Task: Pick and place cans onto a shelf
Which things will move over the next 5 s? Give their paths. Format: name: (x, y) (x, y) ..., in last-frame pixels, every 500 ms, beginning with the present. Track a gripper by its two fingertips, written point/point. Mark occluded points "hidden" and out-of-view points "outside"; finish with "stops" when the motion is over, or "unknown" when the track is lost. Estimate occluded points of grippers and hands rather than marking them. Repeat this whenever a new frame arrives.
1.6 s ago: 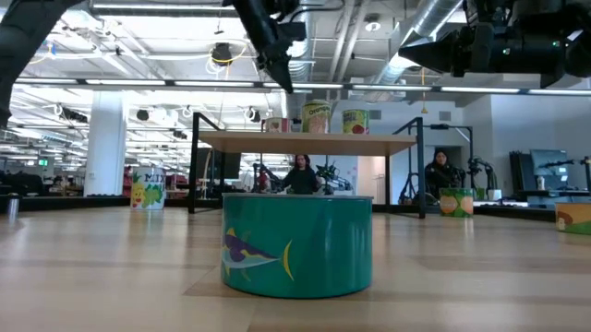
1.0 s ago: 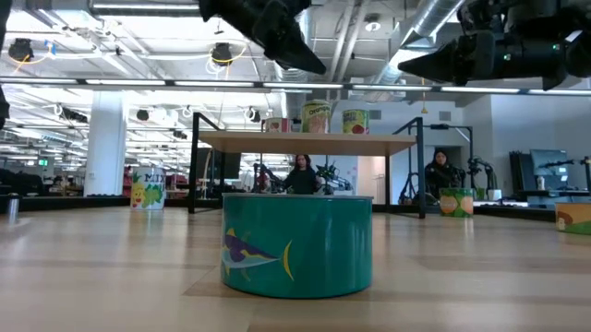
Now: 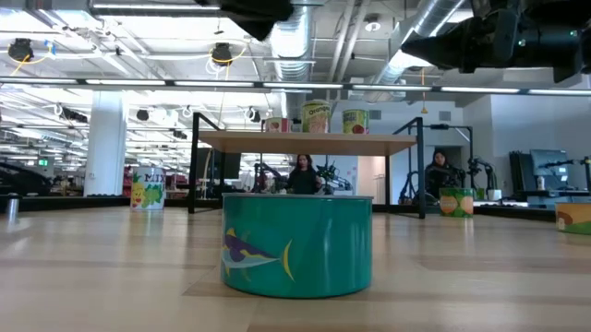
teal tuna can: (296, 244) (296, 244) (296, 244) (296, 243) (294, 233) (289, 129) (263, 87) (249, 113) (250, 127) (250, 134) (247, 136)
robot's left gripper: (287, 16)/(286, 14) outside (244, 90)/(231, 87) (262, 180)/(226, 191) (268, 226)/(234, 242) (285, 97)/(284, 97) (263, 76)/(263, 76) (253, 119)/(253, 119) (261, 126)/(261, 126) (259, 130)/(260, 130) (253, 131)/(255, 131)
robot's right gripper: (402, 46)/(402, 46) (410, 33)/(410, 33) stops

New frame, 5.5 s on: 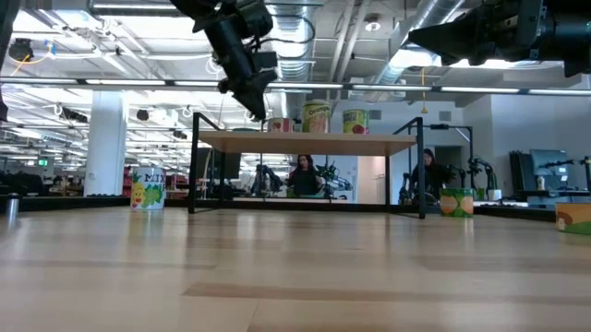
green can with orange fruit: (456, 203) (456, 203) (456, 203) (456, 203) (456, 203) (456, 202) (455, 202) (450, 202) (450, 202) (455, 202) (476, 196)
robot's left gripper: (261, 116)/(262, 117) (283, 76)/(283, 76) (248, 67)/(248, 67) (229, 77)/(229, 77) stops
robot's right gripper: (409, 34)/(409, 35) (411, 46)/(410, 46) (428, 65)/(428, 65) (484, 134)/(484, 134) (459, 155)/(460, 155) (471, 178)/(478, 179) (451, 188)/(470, 192) (439, 181)/(454, 182) (438, 190)/(449, 189) (443, 192)/(449, 192) (455, 183)/(456, 183)

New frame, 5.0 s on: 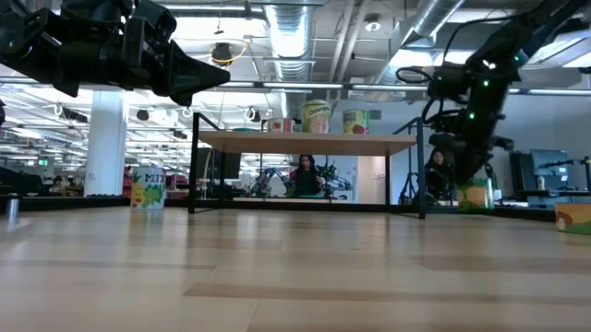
green can with orange fruit: (476, 196) (506, 153) (381, 42) (295, 101) (282, 117) (279, 117) (277, 117) (276, 115) (277, 119) stops
robot's right gripper: (455, 183)/(456, 183) (484, 138)/(485, 138) (382, 10)/(381, 11) (290, 81)/(290, 81) (278, 100)/(278, 100) (271, 107)/(272, 108) (269, 89)/(271, 89) (272, 97)/(273, 98) (273, 93)/(276, 94) (276, 107)/(277, 107) (271, 110)/(271, 110)

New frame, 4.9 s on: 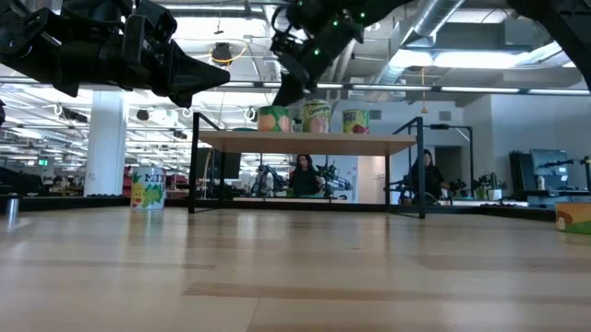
white mixed fruit can: (148, 188) (148, 188) (148, 188) (148, 188) (148, 188) (148, 188) (151, 189) (154, 189) (154, 189) (154, 187) (128, 169)
robot's left gripper: (230, 77)/(230, 77) (230, 77)/(230, 77) (229, 79)/(229, 79) (234, 80)/(234, 79) (190, 89)/(190, 89) (156, 133)/(156, 133) (152, 157)/(152, 159) (155, 167)/(154, 172) (157, 173)/(157, 178) (154, 177)/(154, 177) (130, 149)/(130, 149)
robot's right gripper: (271, 108)/(271, 108) (275, 112)/(276, 112) (290, 81)/(290, 81) (348, 43)/(348, 43) (403, 51)/(403, 51) (413, 41)/(413, 41) stops

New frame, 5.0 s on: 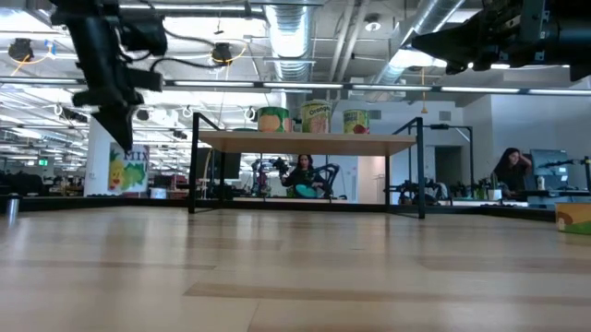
white mixed fruit can: (128, 169) (139, 136) (205, 156) (272, 176) (300, 189) (300, 189) (302, 182) (312, 148) (322, 114) (335, 104) (351, 109)
robot's left gripper: (130, 149)/(130, 149) (135, 111)/(135, 111) (154, 105)/(154, 105) (266, 146)/(266, 146) (309, 136)/(309, 135) (278, 64)/(278, 63) (223, 57)/(223, 56) (216, 70)/(216, 70) (219, 69)/(218, 69) (207, 63)/(207, 63) (211, 65)/(211, 65)
robot's right gripper: (413, 41)/(413, 41) (413, 41)/(413, 41) (412, 37)/(412, 37) (413, 32)/(413, 32) (419, 24)/(419, 24) (376, 53)/(375, 53) (333, 120)/(324, 121) (313, 168)/(307, 164) (320, 132)/(319, 132) (341, 23)/(341, 24) (354, 76)/(354, 76)

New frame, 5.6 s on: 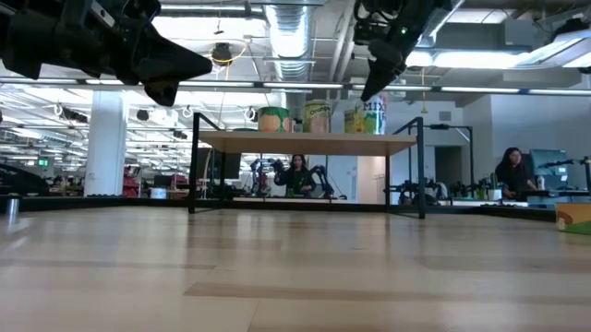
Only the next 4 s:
robot's left gripper: (211, 67)/(211, 67) (211, 67)/(211, 67) (210, 69)/(210, 69) (210, 70)/(210, 70) (203, 76)/(203, 76) (163, 34)/(163, 34) outside outside outside
robot's right gripper: (360, 100)/(360, 100) (356, 104)/(357, 104) (354, 102)/(356, 103) (350, 61)/(350, 61) (358, 53)/(358, 54) (366, 74)/(366, 74) (367, 61)/(367, 61) (374, 53)/(374, 53) (373, 54)/(372, 54)

